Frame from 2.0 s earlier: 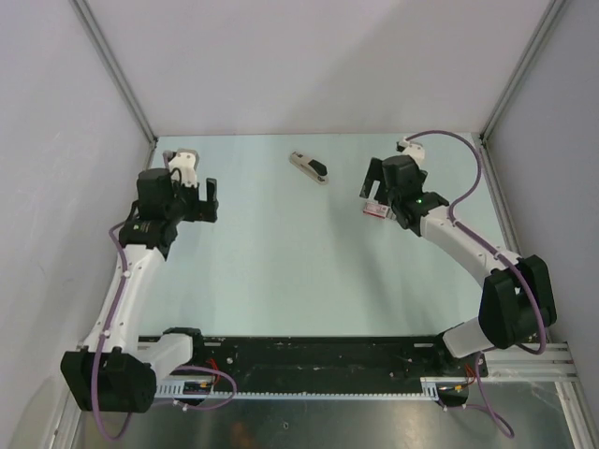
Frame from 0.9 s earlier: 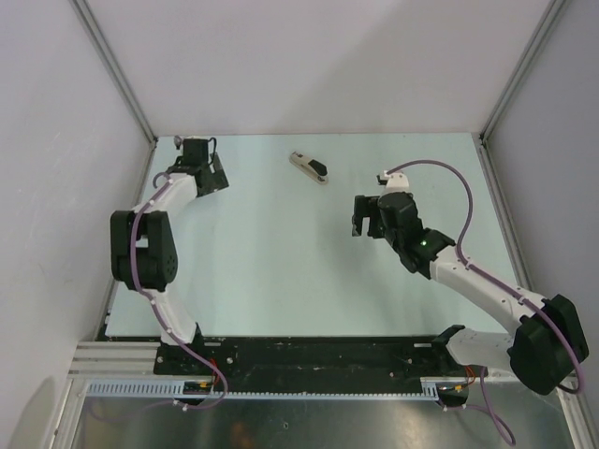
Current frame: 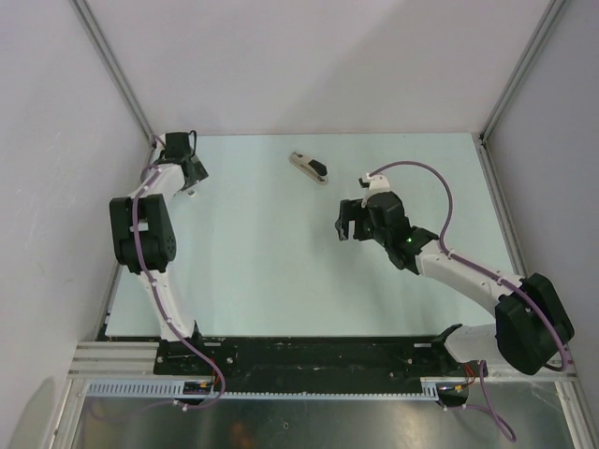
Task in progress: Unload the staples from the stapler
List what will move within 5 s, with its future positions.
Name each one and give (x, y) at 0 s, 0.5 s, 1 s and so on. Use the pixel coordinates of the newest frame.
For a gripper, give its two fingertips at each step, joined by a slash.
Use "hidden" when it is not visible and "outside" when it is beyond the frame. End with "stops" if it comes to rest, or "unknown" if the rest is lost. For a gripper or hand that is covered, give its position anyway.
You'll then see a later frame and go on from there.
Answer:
light blue stapler: (188, 178) (188, 178) (188, 178) (194, 191) (221, 226) (239, 239) (241, 240) hidden hidden hidden (237, 232)
robot's left gripper: (174, 192)/(197, 179) (179, 186)/(195, 177) (184, 190)/(192, 186) (186, 206)/(194, 202) (217, 235)/(226, 233) (238, 250)/(257, 249) (215, 222)/(244, 220) (177, 226)/(209, 222) (178, 234)/(208, 231) (180, 236)/(199, 234) (181, 238)/(205, 238)
robot's right gripper: (337, 224)/(363, 219) (335, 228)/(359, 223) (333, 230)/(356, 226) (331, 231)/(354, 226) (330, 235)/(354, 229) (316, 241)/(340, 233) (278, 251)/(305, 241) (229, 246)/(255, 236) (239, 254)/(257, 246) (241, 251)/(253, 246) (240, 250)/(248, 246)

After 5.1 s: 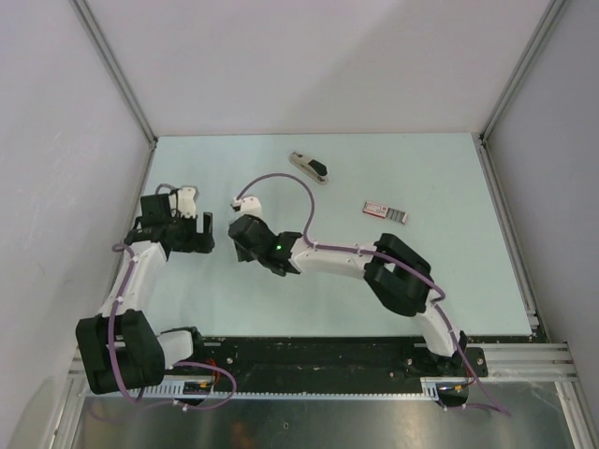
light blue stapler: (237, 232) (229, 222) (227, 224) (226, 226) (226, 231) (227, 238) (232, 249) (229, 244) (228, 252) hidden hidden
robot's left gripper: (184, 241)/(213, 244) (204, 239)/(228, 248) (212, 244)/(229, 252) (219, 250)/(219, 250) (207, 248)/(207, 248) (195, 244)/(195, 244) (196, 246)/(196, 246) (201, 219)/(224, 238) (182, 203)/(212, 212) (178, 206)/(209, 212) (176, 207)/(207, 212)
robot's right gripper: (240, 246)/(248, 243) (229, 235)/(238, 235) (223, 235)/(231, 236) (223, 247)/(230, 247) (227, 256)/(234, 255) (231, 265)/(238, 262) (236, 275)/(242, 271) (235, 260)/(242, 256) (237, 265)/(245, 261) (226, 270)/(236, 264) (225, 271)/(249, 256)

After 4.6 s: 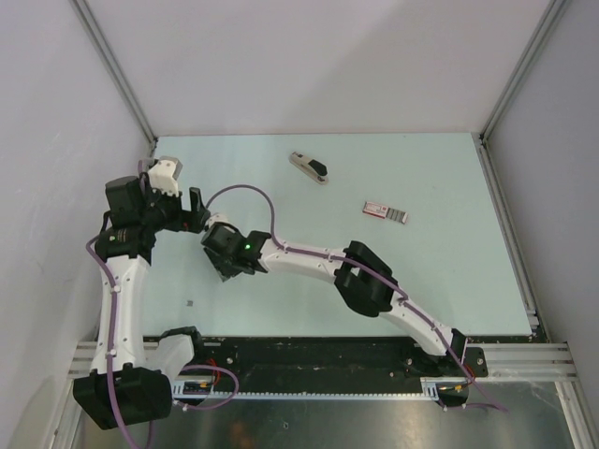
beige and black stapler: (309, 167) hidden (309, 167) (309, 167) (307, 166) (290, 191) (271, 221) (273, 220) (274, 218) stops
robot's left gripper: (177, 206)/(208, 212) (177, 208)/(208, 212) (179, 210)/(209, 214) (184, 215)/(213, 219) (186, 215)/(214, 220) (192, 219)/(219, 224) (243, 231)/(265, 241) (255, 236)/(273, 246) (259, 238)/(275, 246) (261, 238)/(276, 247) (265, 240)/(265, 240)
robot's right gripper: (225, 272)/(237, 264) (233, 256)/(259, 240) (309, 159)/(337, 153) (308, 171)/(332, 163) (311, 170)/(318, 167) (302, 182)/(309, 179) (269, 232)/(277, 230) (275, 221)/(283, 221) (276, 221)/(284, 223) (270, 224)/(278, 226) (271, 227)/(278, 228)

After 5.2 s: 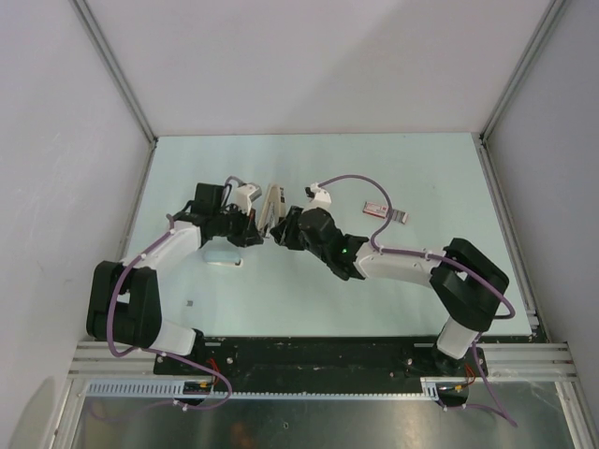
beige and black stapler: (272, 211) (281, 214) (299, 222) (301, 225) (303, 202) (303, 197) (305, 195) (312, 194) stops
red and white staple box: (386, 212) (386, 212) (386, 212) (386, 212) hidden hidden hidden (386, 212) (386, 212) (386, 212) (381, 225)
robot's left gripper: (262, 240)/(262, 240) (255, 232)/(255, 232) (257, 219)/(257, 219) (257, 218)/(257, 218) (286, 230)/(291, 239) (247, 200)/(265, 217) (238, 214)/(258, 231) (236, 217)/(256, 233) stops
robot's right gripper: (273, 231)/(280, 232) (290, 242)/(297, 239) (311, 253)/(317, 249) (315, 258)/(321, 254) (305, 208)/(313, 206) (304, 195)/(312, 192) (306, 192)/(314, 189) (335, 181)/(358, 180) (373, 188)/(394, 190) (383, 200)/(402, 202) (378, 211)/(395, 214)

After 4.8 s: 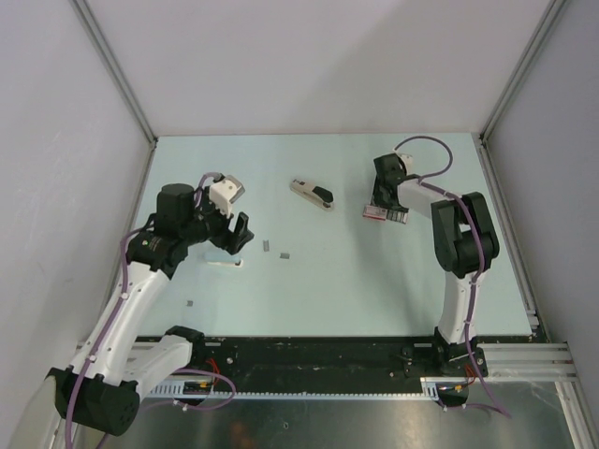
red and white staple box: (386, 214) (376, 237) (358, 279) (355, 287) (355, 288) (355, 288) (344, 291) stops
robot's left gripper: (232, 217)/(253, 234) (231, 217)/(251, 235) (230, 219)/(251, 237) (230, 219)/(250, 237) (229, 221)/(250, 239) (227, 221)/(247, 240) (223, 222)/(244, 241) (229, 230)/(249, 248) (250, 238)/(273, 250) (254, 246)/(275, 251) (261, 244)/(273, 246)
robot's right gripper: (381, 205)/(399, 209) (371, 227)/(388, 231) (348, 268)/(367, 270) (363, 249)/(383, 256) (381, 277)/(401, 286) (372, 274)/(391, 283) (350, 281)/(368, 289) (361, 275)/(380, 285) (348, 272)/(371, 279) stops

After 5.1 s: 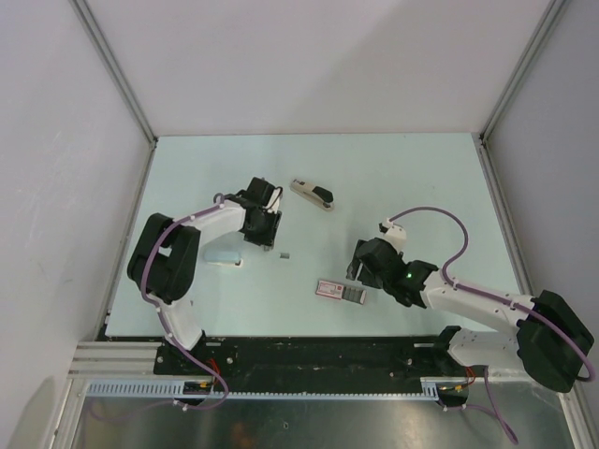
long grey staple strip: (266, 246) (266, 246) (268, 246) (295, 204) (312, 193) (312, 198) (313, 201) (315, 201) (321, 204) hidden hidden
robot's left gripper: (262, 244)/(272, 246) (266, 241)/(272, 242) (271, 242)/(272, 243) (299, 197)/(300, 198) (317, 185)/(317, 185) (316, 193)/(316, 193) (317, 196)/(317, 196) (316, 199)/(316, 199) (316, 199)/(316, 199) (313, 212)/(325, 224) (315, 248)/(325, 264)
robot's right gripper: (349, 269)/(372, 275) (348, 270)/(370, 276) (347, 269)/(368, 274) (331, 246)/(350, 247) (316, 218)/(327, 213) (310, 207)/(317, 201) (304, 208)/(309, 204) (304, 206)/(306, 205) (308, 208)/(309, 208) (341, 242)/(344, 243) (373, 277)/(376, 277)

